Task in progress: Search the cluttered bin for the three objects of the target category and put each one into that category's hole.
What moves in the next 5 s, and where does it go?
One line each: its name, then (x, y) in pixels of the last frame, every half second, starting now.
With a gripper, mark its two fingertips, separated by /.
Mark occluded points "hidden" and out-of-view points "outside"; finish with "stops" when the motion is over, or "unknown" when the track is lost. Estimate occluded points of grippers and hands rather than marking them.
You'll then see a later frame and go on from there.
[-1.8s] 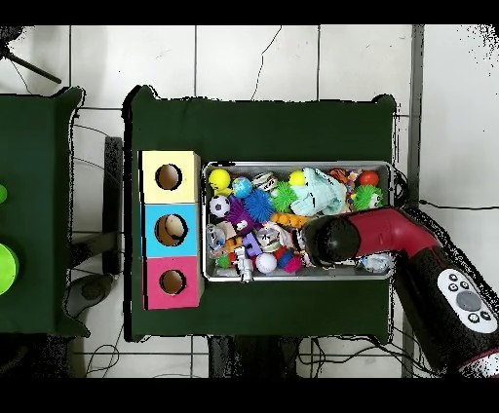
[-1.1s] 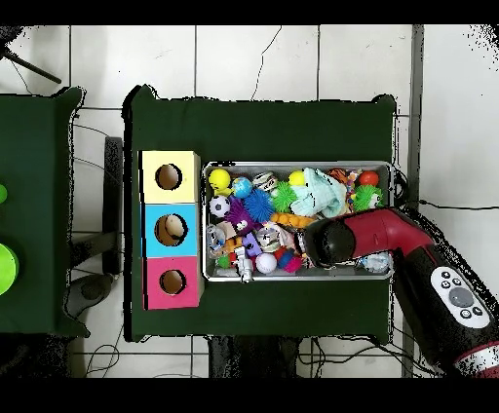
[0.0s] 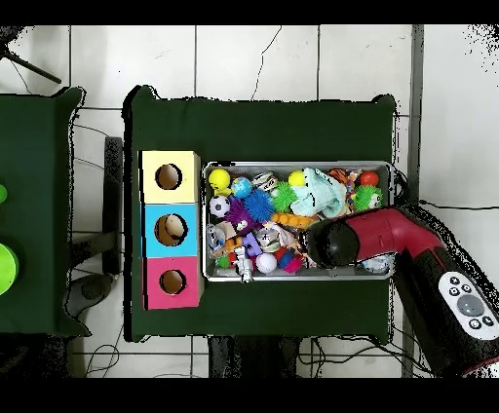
gripper: (310, 236)/(324, 231) (322, 238)/(337, 233) (315, 252)/(330, 247) (301, 272)/(315, 267) (298, 270)/(312, 264) (300, 269)/(313, 263) (311, 264)/(325, 258) (315, 256)/(330, 250) (307, 251)/(321, 245) (301, 247)/(315, 241) (305, 245)/(319, 239)

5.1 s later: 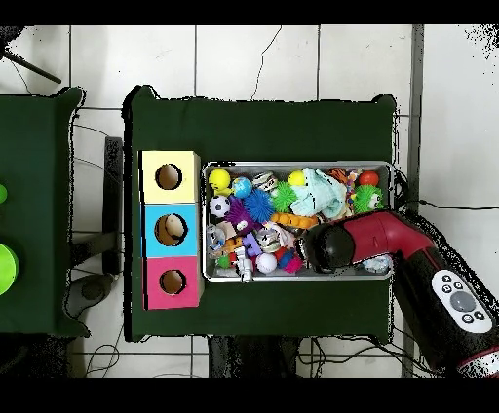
plush toy with polka-dot fabric: hidden (321, 258) (321, 258) hidden (321, 258) (321, 258) (321, 259) (317, 262) (304, 267) (288, 265) (268, 262)
gripper: (306, 245)/(319, 239) (310, 242)/(324, 236) (310, 242)/(323, 237) (310, 251)/(323, 246) (315, 263)/(328, 257) (319, 263)/(320, 262) (318, 263)/(318, 263) (315, 268)/(315, 268) (300, 270)/(300, 270) (286, 272)/(286, 272) (266, 270)/(266, 270)

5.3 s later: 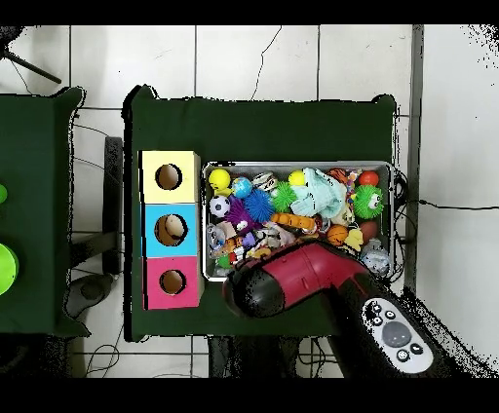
plush toy with polka-dot fabric: (253, 261) (216, 257) (194, 254) (198, 252) (189, 251) (158, 247) (134, 229) (137, 199) (158, 179) (181, 181) (189, 191)
gripper: (251, 266)/(251, 266) (217, 261)/(217, 261) (186, 265)/(186, 265) (193, 264)/(193, 264) (186, 262)/(186, 262) (155, 267)/(155, 267) (132, 255)/(132, 255) (133, 221)/(133, 221) (149, 199)/(149, 199) (185, 201)/(185, 201) (193, 207)/(193, 207)

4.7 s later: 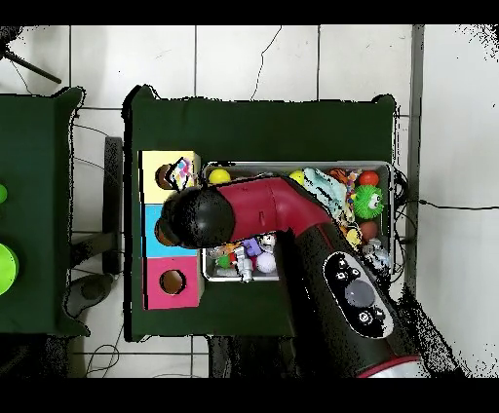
plush toy with polka-dot fabric: (189, 183) (182, 195) (162, 203) (147, 199) (152, 185) (172, 173) (192, 160) (179, 163) (151, 173) (145, 177) (155, 176)
gripper: (195, 205)/(195, 205) (178, 216)/(178, 216) (153, 227)/(153, 227) (149, 210)/(149, 210) (168, 198)/(168, 198) (197, 182)/(197, 182) (202, 177)/(202, 177) (169, 186)/(169, 186) (149, 197)/(149, 197) (150, 197)/(150, 197) (174, 193)/(174, 193)

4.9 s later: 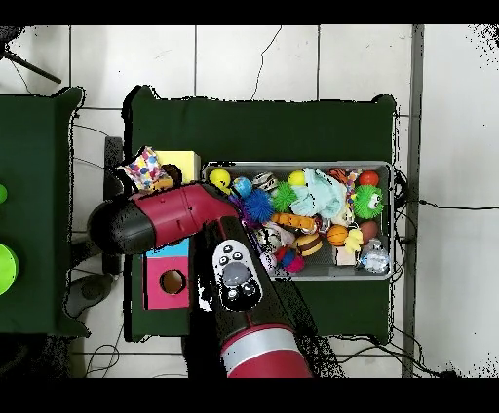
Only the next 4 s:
plush toy with polka-dot fabric: (149, 175) (179, 183) (213, 203) (220, 218) stops
gripper: (154, 195)/(154, 195) (189, 193)/(189, 193) (223, 214)/(223, 214) (223, 232)/(223, 232) (214, 233)/(221, 230) (215, 238)/(227, 231) (221, 247)/(235, 241) (224, 261)/(239, 256) (210, 264)/(225, 258)

